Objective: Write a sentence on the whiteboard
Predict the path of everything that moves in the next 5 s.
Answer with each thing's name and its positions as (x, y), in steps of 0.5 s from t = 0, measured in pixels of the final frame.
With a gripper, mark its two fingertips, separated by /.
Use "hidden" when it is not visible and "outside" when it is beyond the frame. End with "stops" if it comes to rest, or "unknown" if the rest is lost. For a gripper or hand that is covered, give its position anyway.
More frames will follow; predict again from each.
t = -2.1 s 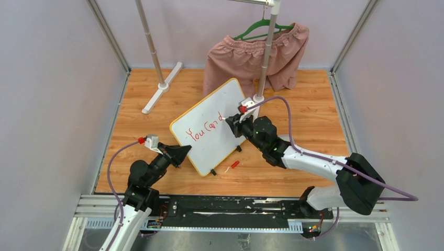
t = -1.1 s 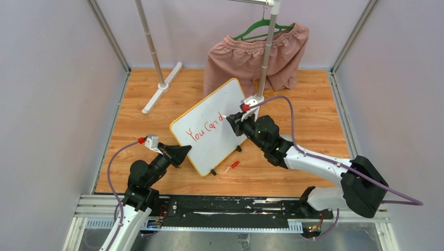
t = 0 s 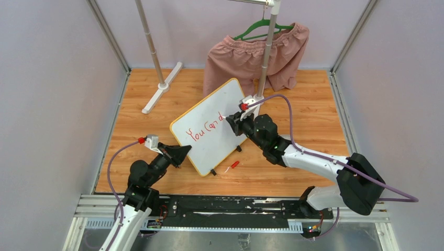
white marker with red ink: (229, 119) (229, 119) (230, 118) (231, 117) (231, 118) (230, 118) (231, 120) (231, 119) (230, 117) (242, 113) (242, 113)
robot's right gripper: (227, 117)/(228, 116) (227, 116)/(229, 116) (229, 114)/(230, 114) (230, 114)/(231, 114) (230, 114)/(231, 114) (228, 116)/(229, 115) (229, 118)/(230, 118) (231, 117)/(232, 116) (229, 113)/(230, 113) (247, 106)/(248, 106) (239, 112)/(240, 111)

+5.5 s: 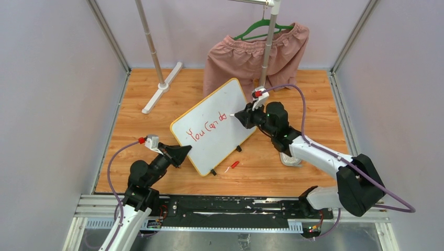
white marker with red ink: (237, 116) (237, 112) (237, 110) (237, 111) (239, 113) (237, 115) (234, 116) (235, 115) (238, 112) (238, 108) (238, 106)
robot's right gripper: (236, 114)/(237, 113) (235, 112)/(236, 112) (235, 107)/(236, 107) (235, 108)/(236, 108) (237, 112)/(239, 111) (235, 113)/(236, 113) (233, 114)/(234, 114) (233, 112)/(234, 111) (237, 110)/(238, 109) (237, 106)/(238, 105) (237, 102)/(239, 102)

